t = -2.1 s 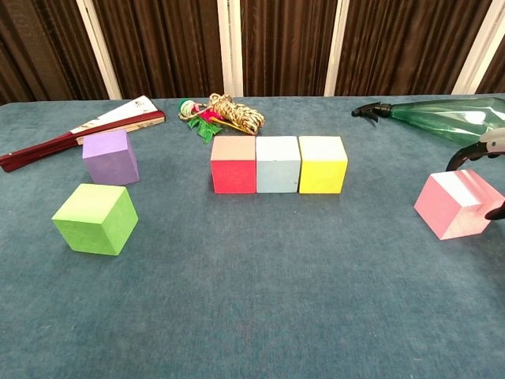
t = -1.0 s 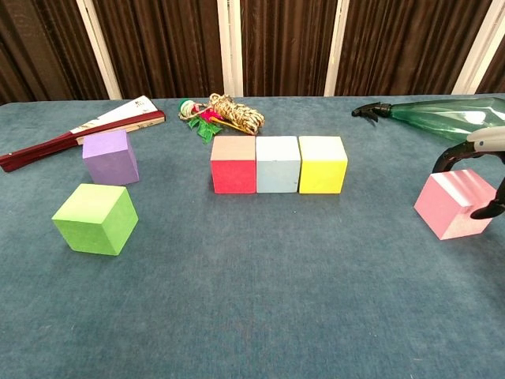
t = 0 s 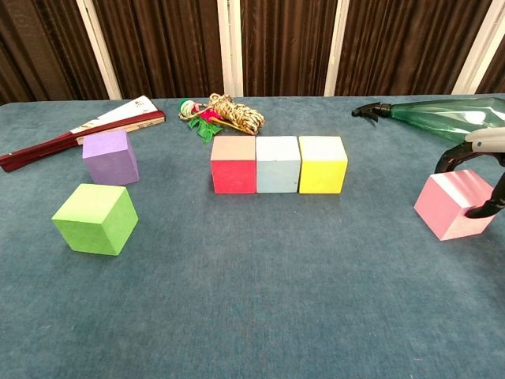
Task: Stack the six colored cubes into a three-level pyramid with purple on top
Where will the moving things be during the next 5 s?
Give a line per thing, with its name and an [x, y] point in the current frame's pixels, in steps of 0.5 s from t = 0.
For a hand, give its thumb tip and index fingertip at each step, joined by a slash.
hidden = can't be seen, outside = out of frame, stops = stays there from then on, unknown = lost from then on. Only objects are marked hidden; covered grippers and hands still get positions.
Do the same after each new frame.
pink cube: [459, 205] [456, 201] [455, 144] [402, 85] [336, 89] [315, 101] [303, 108] [297, 115] [295, 123] stops
right robot hand: [467, 214]/[437, 175] [462, 210]/[435, 171] [459, 152]/[433, 110] [399, 87]/[384, 48] [329, 90]/[320, 53] [305, 102]/[302, 66] [292, 109]/[292, 73] [286, 116]/[286, 81] [284, 124]/[284, 88] stops

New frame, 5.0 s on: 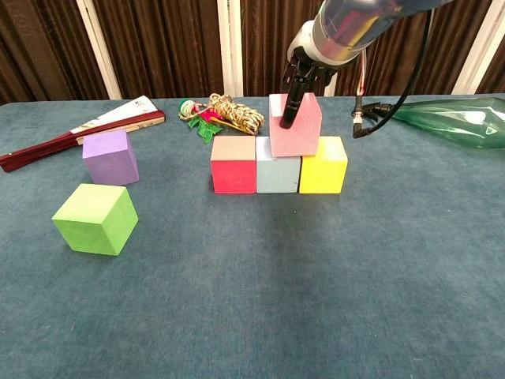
right robot hand: [284, 126]/[285, 91] [290, 127]/[290, 92] [291, 130]/[291, 94] [292, 130]/[290, 93] [292, 130]/[290, 91] [293, 129]/[291, 88] [294, 129]/[293, 86] [298, 127]/[296, 81] [301, 120]/[294, 77] [383, 78]/[377, 26] [443, 104]/[418, 42]

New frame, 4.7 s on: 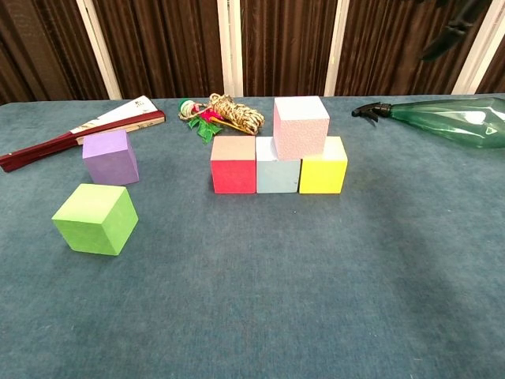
left robot hand: outside outside outside outside outside [24, 216]/[87, 136] [60, 225]/[114, 158] [78, 225]/[122, 174] [84, 222]/[120, 182] [76, 231]/[119, 182] [76, 228]/[119, 182]
right robot hand: [424, 58]/[418, 2] [455, 135]/[417, 69] [454, 171]/[417, 104] [500, 144]/[472, 54] outside outside outside outside outside outside outside

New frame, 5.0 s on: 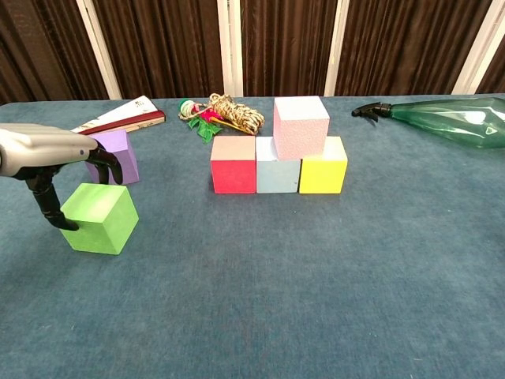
green cube: [96, 219] [96, 219] [99, 219] [101, 195] [133, 107] [175, 75] [196, 86] [207, 95] [219, 104] [229, 106] [233, 111]
left robot hand: [76, 228]/[119, 182] [71, 231]/[111, 186] [77, 228]/[113, 186] [79, 201]/[114, 161] [113, 108]/[140, 71] [159, 74]/[180, 40] [182, 84]/[202, 52] [194, 94]/[214, 62] [208, 103]/[226, 71] [219, 105]/[235, 73] [223, 111]/[240, 79]

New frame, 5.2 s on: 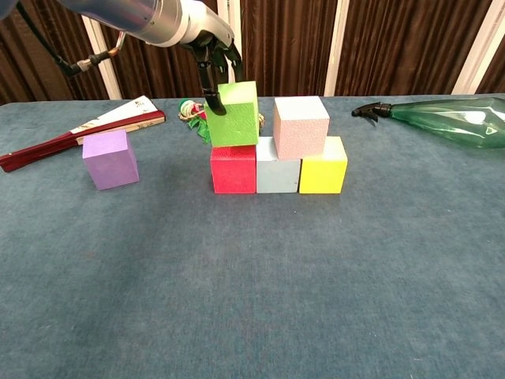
green cube: [232, 114] [237, 114] [242, 114] [246, 119] [250, 122] [249, 124] [248, 125] stops
left robot hand: [223, 113]/[240, 81] [226, 113]/[244, 81] [232, 113]/[249, 81] [237, 118]/[253, 86] [241, 122]/[257, 90] [241, 124]/[257, 92] [240, 125]/[256, 92] [240, 126]/[256, 93] [239, 129]/[257, 93] [236, 129]/[258, 83] [226, 118]/[251, 68]

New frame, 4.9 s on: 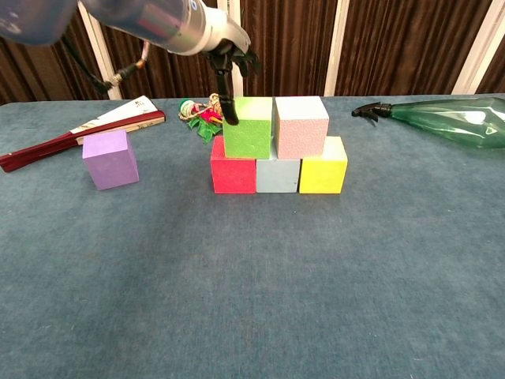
left robot hand: [234, 123]/[259, 73] [194, 99]/[221, 47] [164, 124]/[201, 68] [153, 156]/[196, 97] [161, 166]/[202, 107] [155, 165]/[195, 105] [150, 163]/[190, 102] [148, 159]/[186, 98] [148, 161]/[187, 101] [148, 163]/[186, 102] [154, 166]/[191, 103]
right robot hand: outside outside outside outside outside outside [488, 213]/[470, 137] [445, 216]/[420, 150] [404, 199]/[384, 135] [376, 193]/[360, 132] [369, 188]/[355, 129]

